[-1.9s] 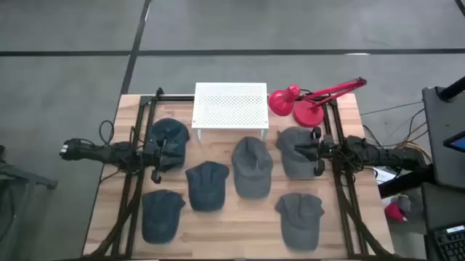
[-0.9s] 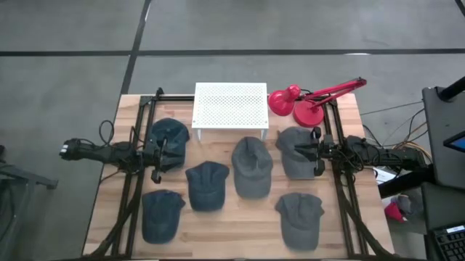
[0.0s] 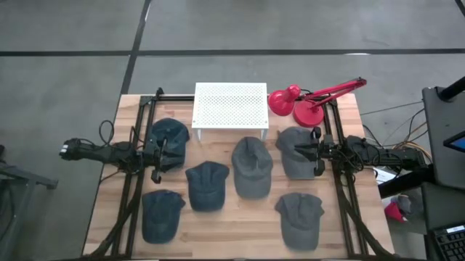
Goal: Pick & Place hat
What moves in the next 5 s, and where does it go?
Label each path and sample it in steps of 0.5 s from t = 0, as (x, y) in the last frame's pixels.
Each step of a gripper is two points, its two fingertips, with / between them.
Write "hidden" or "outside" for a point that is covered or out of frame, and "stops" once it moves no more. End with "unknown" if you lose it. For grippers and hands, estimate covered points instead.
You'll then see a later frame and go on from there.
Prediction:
robot's right gripper: (294, 149)/(294, 147) (294, 148)/(294, 147) (297, 140)/(298, 138) (305, 143)/(306, 142) (302, 149)/(306, 145) (305, 155)/(315, 149) (308, 153)/(320, 149) (308, 149)/(320, 146) (307, 148)/(320, 145) (303, 155)/(315, 155) (306, 152)/(312, 152)

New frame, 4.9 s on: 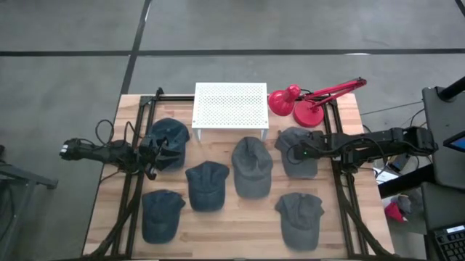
gray baseball cap: (297, 152) (299, 154) (296, 154) (298, 150) (288, 142) (270, 132) (251, 121) (240, 111) (229, 101) (223, 95) (222, 95)
robot's left gripper: (181, 154)/(179, 159) (180, 154)/(179, 159) (180, 153)/(178, 158) (180, 153)/(178, 158) (180, 153)/(177, 158) (180, 151)/(179, 157) (182, 143)/(181, 148) (190, 129)/(192, 133) (199, 118)/(204, 122) (193, 111)/(199, 114) (193, 111)/(199, 113)
robot's right gripper: (305, 152)/(312, 152) (310, 152)/(310, 152) (304, 148)/(304, 148) (309, 141)/(309, 141) (301, 140)/(301, 140) (286, 130)/(286, 130) (259, 111)/(259, 111) (240, 93)/(240, 93) (234, 85)/(234, 85) stops

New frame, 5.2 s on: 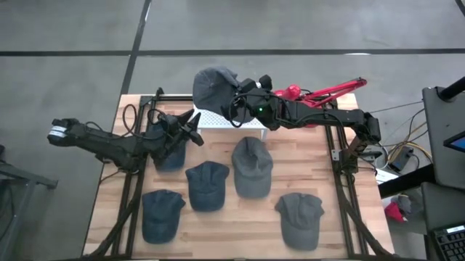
gray baseball cap: (221, 94) (215, 93) (208, 97) (206, 97) (206, 97) (206, 98) (208, 101) (206, 102) (202, 103) (204, 102) (210, 99)
robot's left gripper: (194, 109)/(200, 112) (195, 109)/(205, 114) (192, 107)/(202, 112) (191, 105)/(202, 109) (198, 105)/(204, 108) (205, 109)/(206, 109) (202, 107)/(202, 107) (200, 108)/(200, 108) (193, 102)/(193, 102) (193, 99)/(193, 99) (198, 93)/(198, 93)
robot's right gripper: (232, 84)/(232, 84) (226, 83)/(226, 83) (219, 86)/(219, 86) (215, 90)/(215, 90) (214, 91)/(214, 91) (215, 92)/(215, 92) (216, 94)/(217, 94) (217, 100)/(221, 95) (224, 103)/(230, 95) (239, 101)/(243, 95) (246, 103)/(250, 98)

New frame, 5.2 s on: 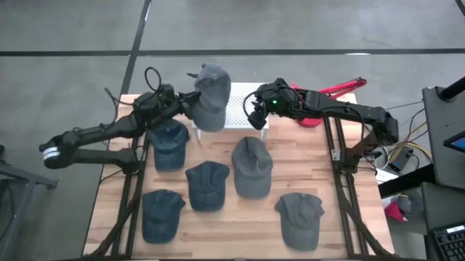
robot's left gripper: (200, 91)/(200, 91) (202, 91)/(202, 91) (201, 93)/(201, 93) (203, 97)/(203, 97) (201, 97)/(201, 97) (200, 97)/(201, 97) (199, 95)/(202, 96) (195, 91)/(198, 93) (192, 90)/(194, 92) (190, 105)/(192, 108) (192, 112)/(193, 115)
robot's right gripper: (252, 103)/(256, 99) (264, 112)/(266, 107) (271, 114)/(273, 111) (271, 114)/(272, 111) (271, 114)/(272, 111) (271, 114)/(272, 111) (271, 114)/(272, 111) (271, 114)/(272, 111) (270, 118)/(271, 116) (270, 141)/(270, 138) (283, 171)/(283, 169)

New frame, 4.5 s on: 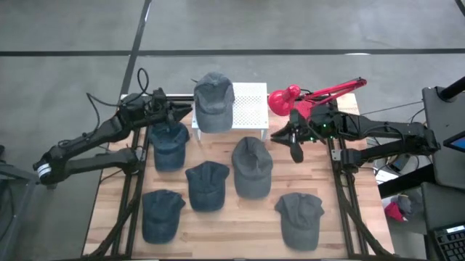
gray baseball cap: (300, 220) (300, 220) (300, 220) (300, 220) (300, 220) (299, 217) (300, 209) (301, 208) (299, 211) (291, 188) (282, 161)
robot's left gripper: (190, 105)/(192, 108) (192, 112)/(193, 115) (192, 111)/(194, 114) (192, 113)/(194, 116) (192, 113)/(194, 116) (192, 113)/(194, 116) (192, 114)/(194, 117) (193, 116)/(194, 119) (194, 119)/(195, 121) (199, 123)/(201, 126) (207, 121)/(208, 124)
robot's right gripper: (270, 141)/(270, 138) (283, 171)/(283, 169) (308, 199)/(310, 196) (318, 215)/(327, 212) (309, 222)/(323, 218) (308, 213)/(322, 210) (308, 208)/(317, 206) (313, 207)/(313, 207) (306, 202)/(306, 202) (302, 187)/(302, 187) (294, 152)/(294, 152)

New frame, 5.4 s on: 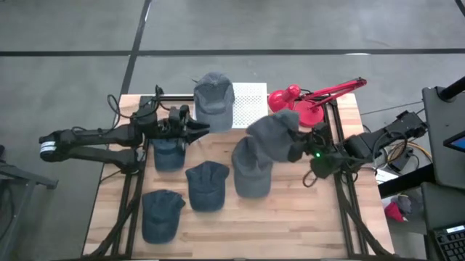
gray baseball cap: (275, 135) (264, 121) (253, 113) (246, 109) (238, 107) (234, 105) (228, 108) (225, 111) stops
robot's left gripper: (209, 125)/(209, 130) (209, 122)/(209, 126) (213, 121)/(214, 126) (212, 116)/(214, 120) (213, 117)/(215, 123) (213, 113)/(217, 122) (213, 111)/(217, 121) (215, 106)/(220, 116) (219, 109)/(223, 117) (222, 116)/(222, 116) (215, 114)/(215, 114)
robot's right gripper: (289, 130)/(289, 130) (274, 118)/(274, 118) (264, 109)/(264, 109) (257, 104)/(257, 104) (252, 102)/(252, 102) (247, 100)/(247, 100) (243, 103)/(243, 103) (236, 108)/(236, 108) (232, 110)/(232, 110) (233, 109)/(233, 109) (244, 113)/(247, 109)

